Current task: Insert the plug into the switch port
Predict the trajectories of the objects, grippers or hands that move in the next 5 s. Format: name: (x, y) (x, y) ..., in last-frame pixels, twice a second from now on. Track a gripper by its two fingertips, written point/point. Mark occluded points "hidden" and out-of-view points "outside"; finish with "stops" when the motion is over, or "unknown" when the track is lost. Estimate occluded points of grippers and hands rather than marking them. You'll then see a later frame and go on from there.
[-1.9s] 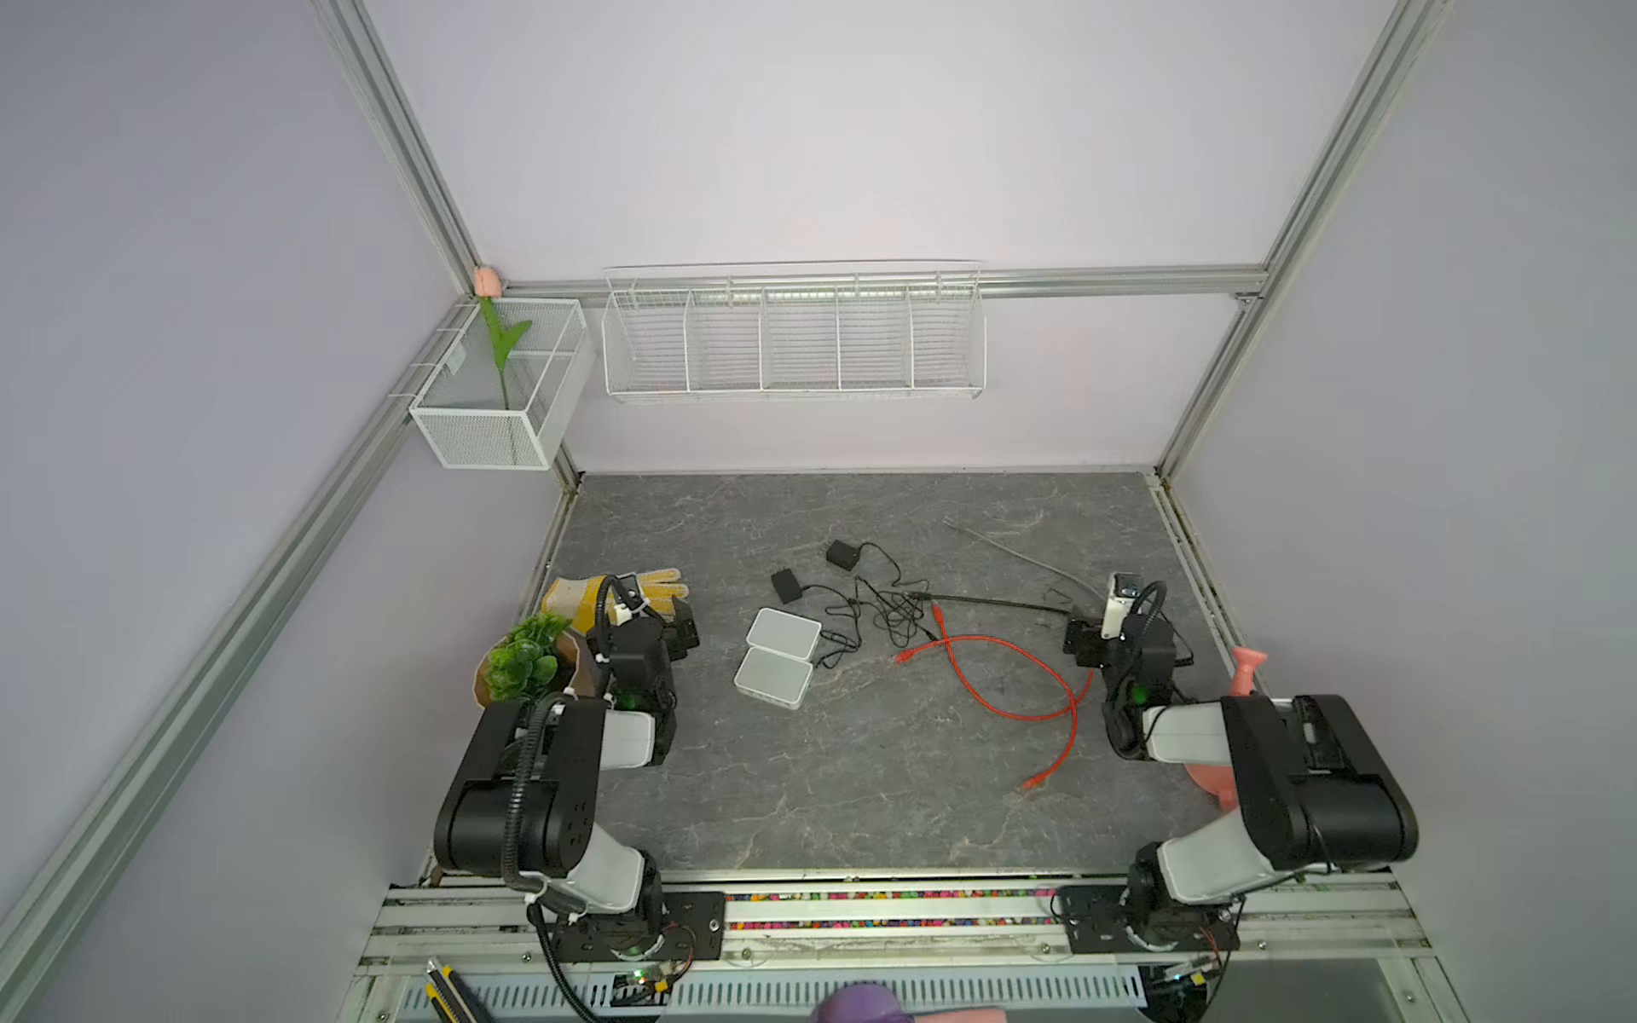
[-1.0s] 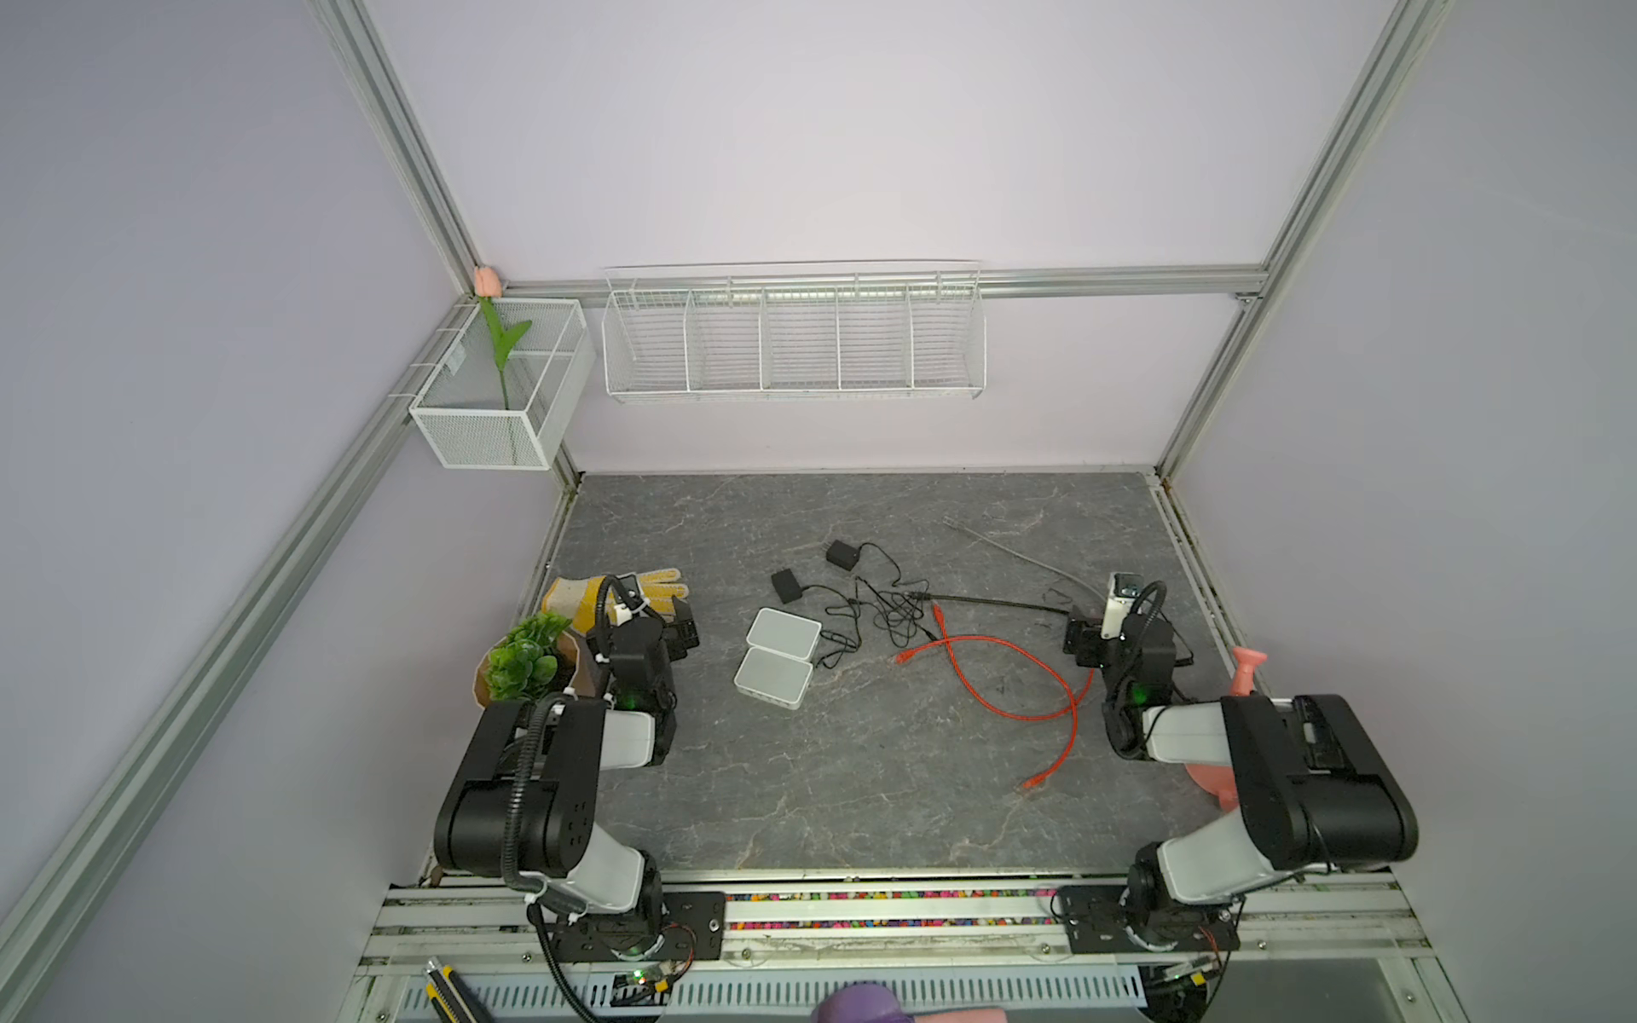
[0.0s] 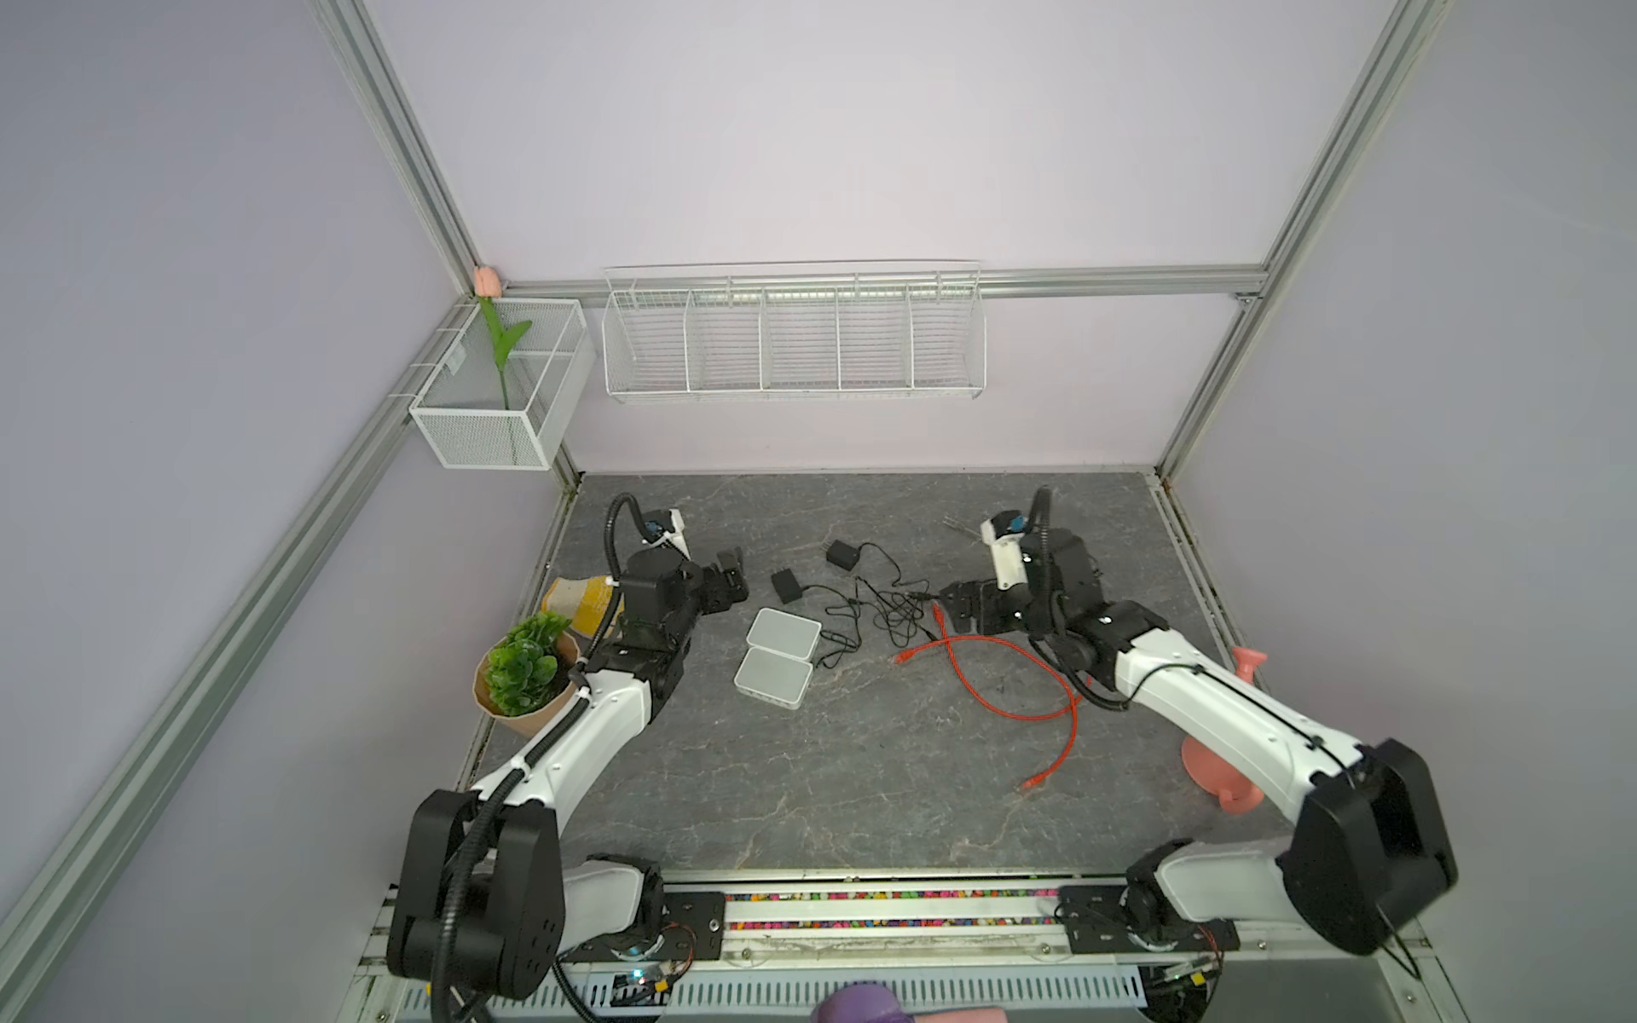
black power adapter with cord: (785, 586) (785, 586) (785, 586) (785, 586) (785, 586) (785, 586) (785, 586) (787, 583) hidden (824, 757) (810, 765)
robot's left gripper: (679, 564)/(738, 551) (715, 618)/(762, 596) (739, 646)/(780, 622) (749, 649)/(789, 625) (737, 637)/(775, 610) (721, 624)/(759, 596) (704, 615)/(745, 586) (697, 615)/(739, 586) (684, 612)/(729, 583) stops
robot's right gripper: (945, 593)/(999, 584) (843, 614)/(873, 598) (858, 602)/(872, 596) (898, 579)/(919, 572) (796, 567)/(819, 554) (781, 594)/(814, 575) (771, 596)/(804, 578) (780, 588)/(797, 577) (804, 529)/(825, 514) (838, 699)/(853, 679) (802, 778)/(813, 755)

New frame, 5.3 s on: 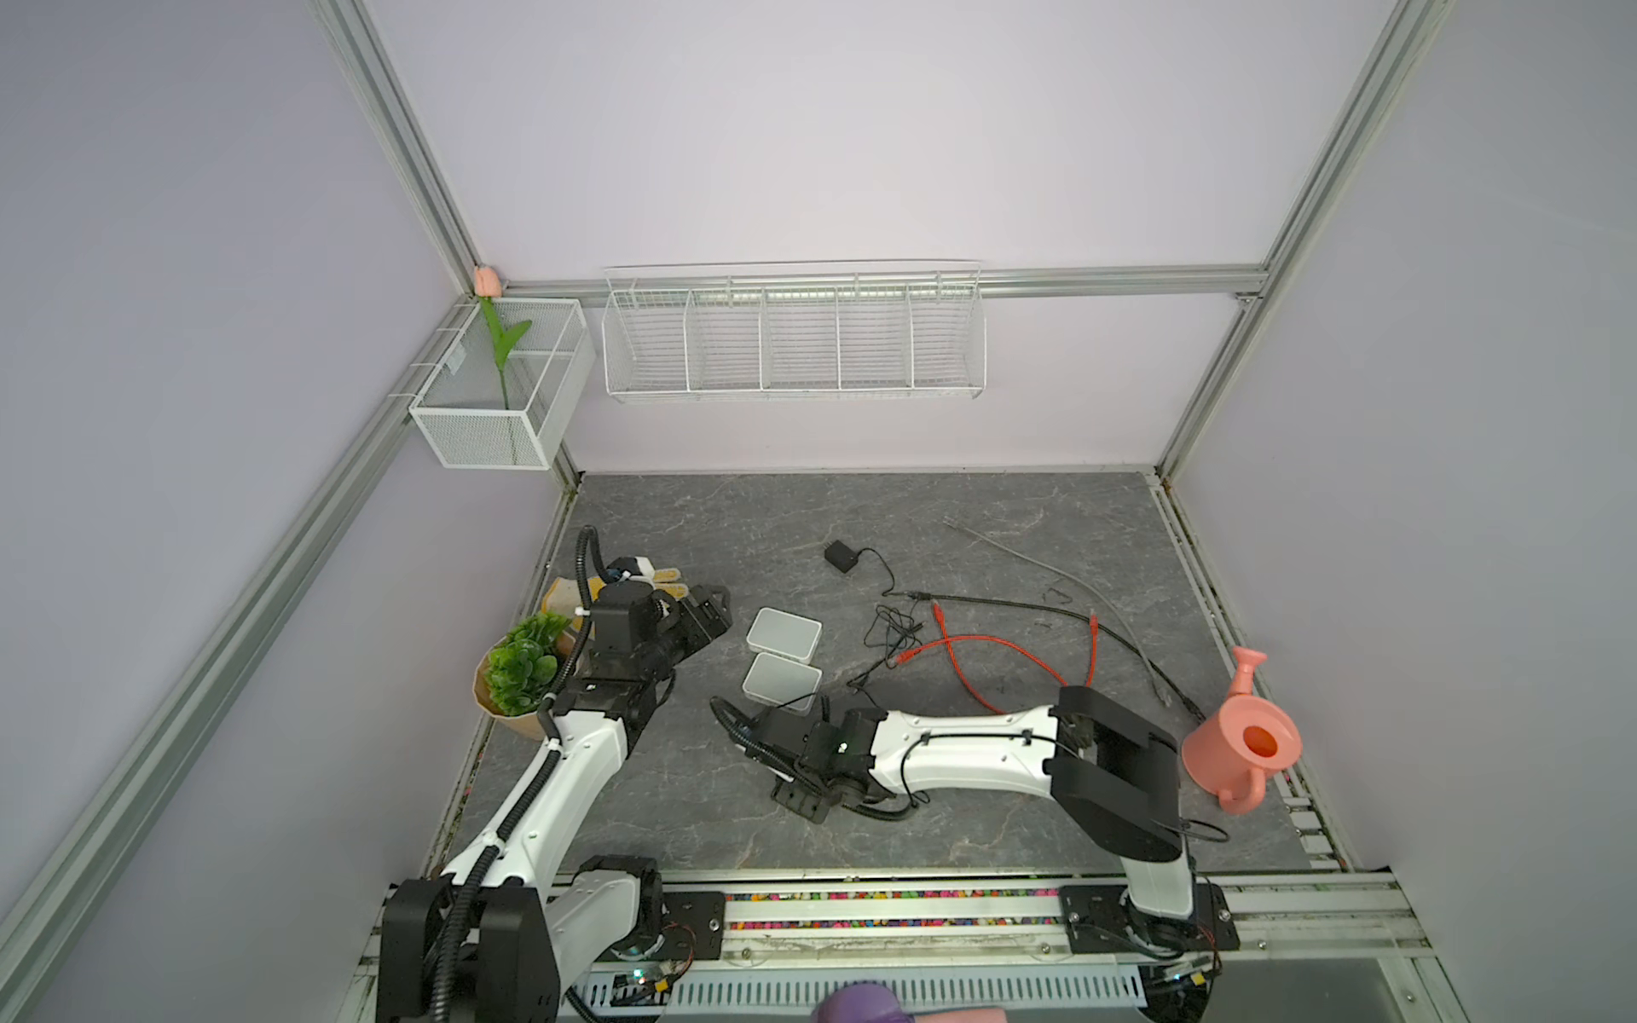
robot's left gripper: (679, 623)/(725, 593) (679, 621)/(726, 592) (701, 617)/(747, 593) (749, 621)/(789, 604) (840, 613)/(856, 590) (870, 631)/(877, 606) (884, 624)/(883, 600) (891, 587)/(890, 583) (889, 577)/(888, 576) (887, 596)/(888, 596) (888, 609)/(890, 609)
robot's right gripper: (790, 793)/(808, 757) (834, 683)/(866, 653) (857, 710)/(873, 696) (874, 645)/(875, 644) (898, 649)/(900, 647) (899, 630)/(901, 629) (879, 662)/(881, 661) (892, 683)/(893, 681) (912, 684)/(929, 669) (917, 597)/(950, 578) (869, 577)/(887, 566)

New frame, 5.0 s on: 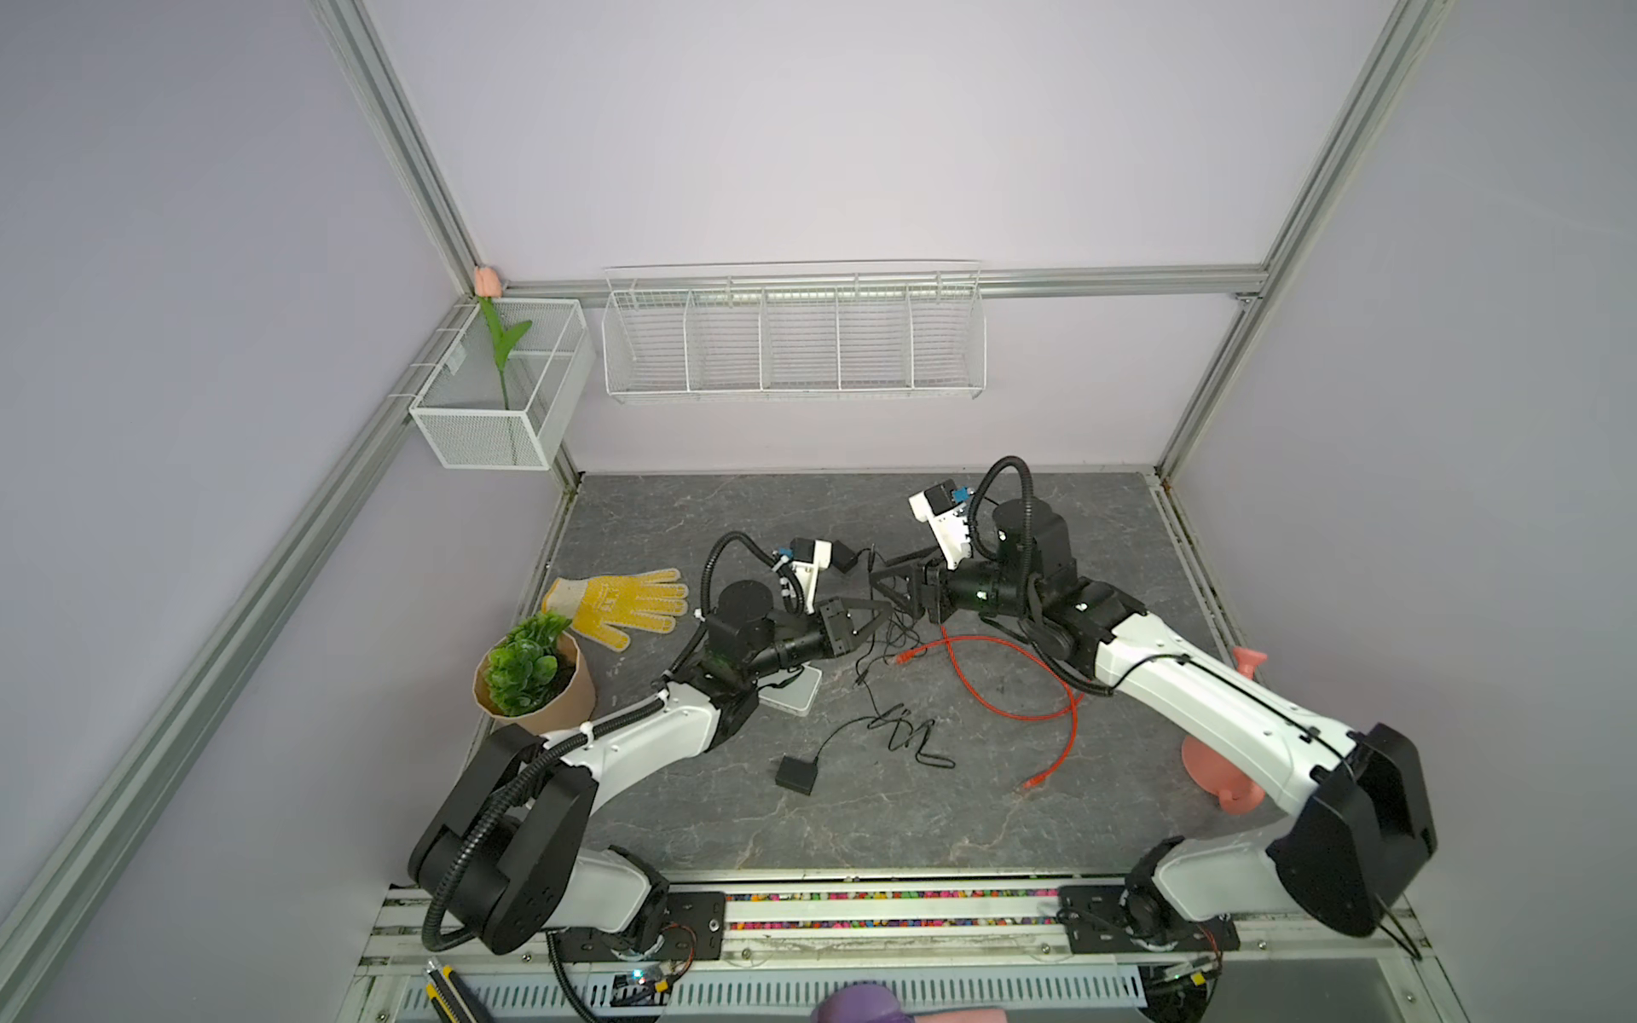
robot's left gripper: (888, 609)/(890, 609) (888, 612)/(890, 611) (844, 612)/(869, 611) (858, 606)/(871, 608) (872, 607)/(873, 607) (874, 595)/(875, 595) stops

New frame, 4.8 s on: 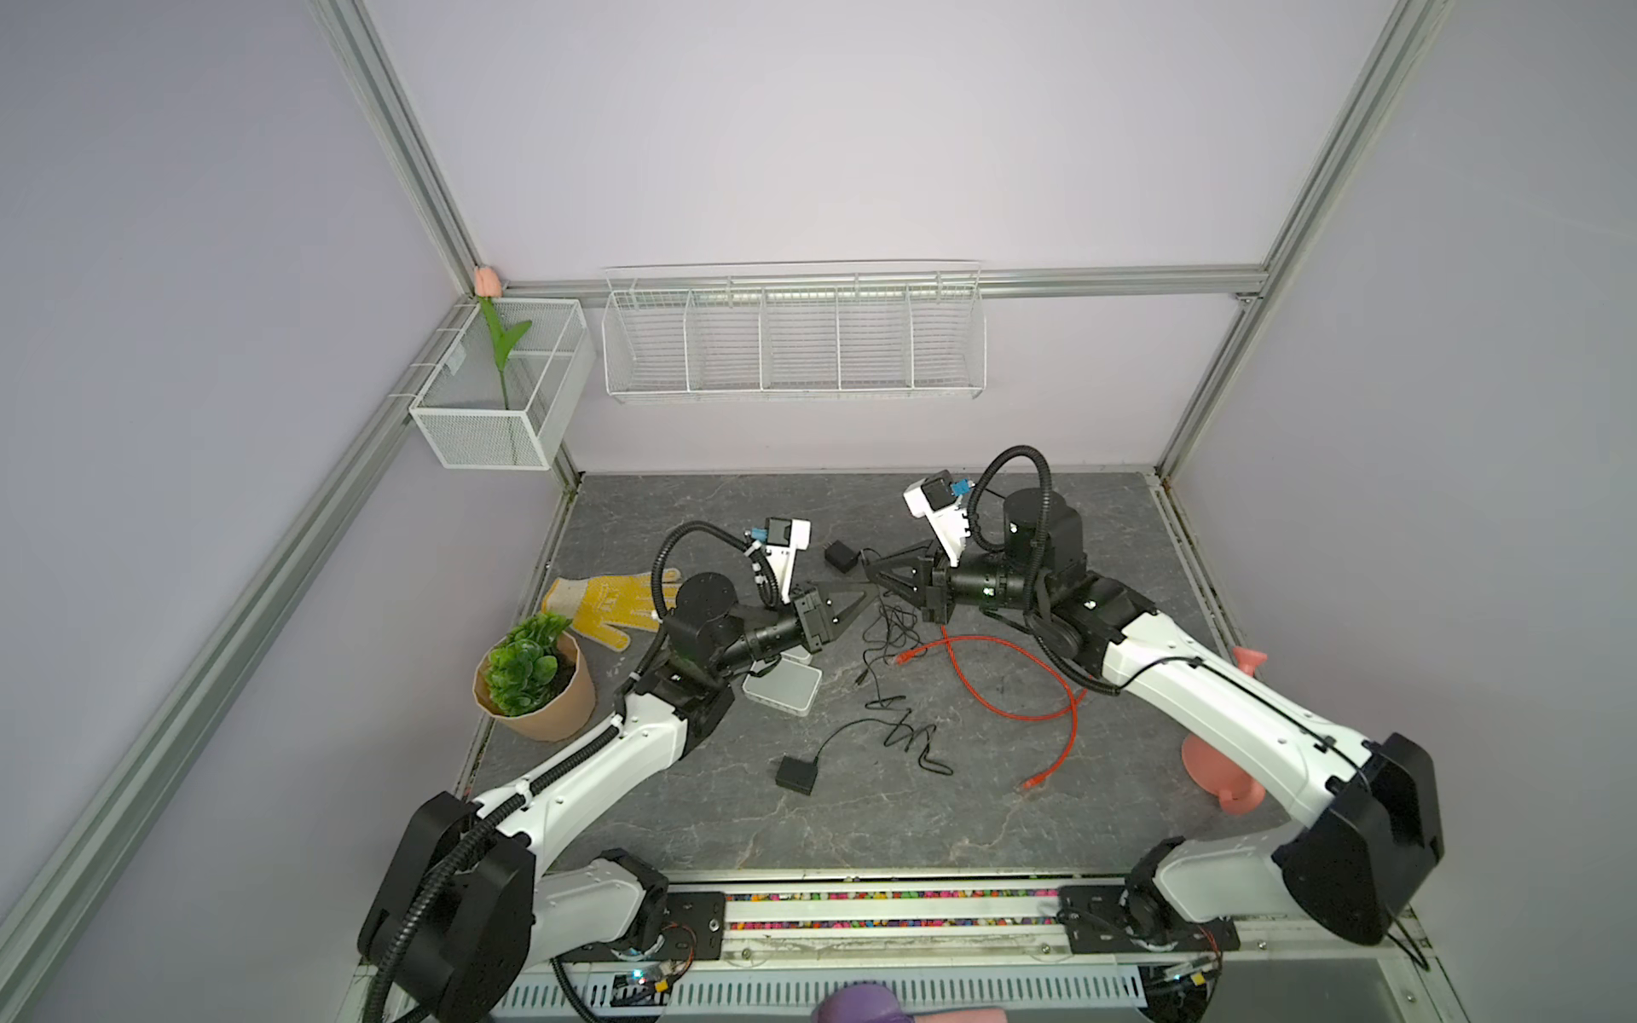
robot's left gripper: (875, 590)/(876, 590) (874, 590)/(875, 590) (875, 591)/(876, 591) (874, 591)/(875, 591) (780, 570)/(798, 569) (738, 619)/(762, 606) (744, 656)/(765, 644) (747, 663)/(766, 653) (750, 663)/(767, 654) (754, 652)/(771, 644) (757, 651)/(773, 644)
robot's right gripper: (866, 571)/(868, 569) (865, 572)/(870, 566) (864, 572)/(869, 565) (864, 571)/(866, 568) (879, 573)/(881, 570) (861, 682)/(863, 679) (849, 713)/(850, 709) (831, 707)/(832, 703) (825, 699)/(827, 696) stops

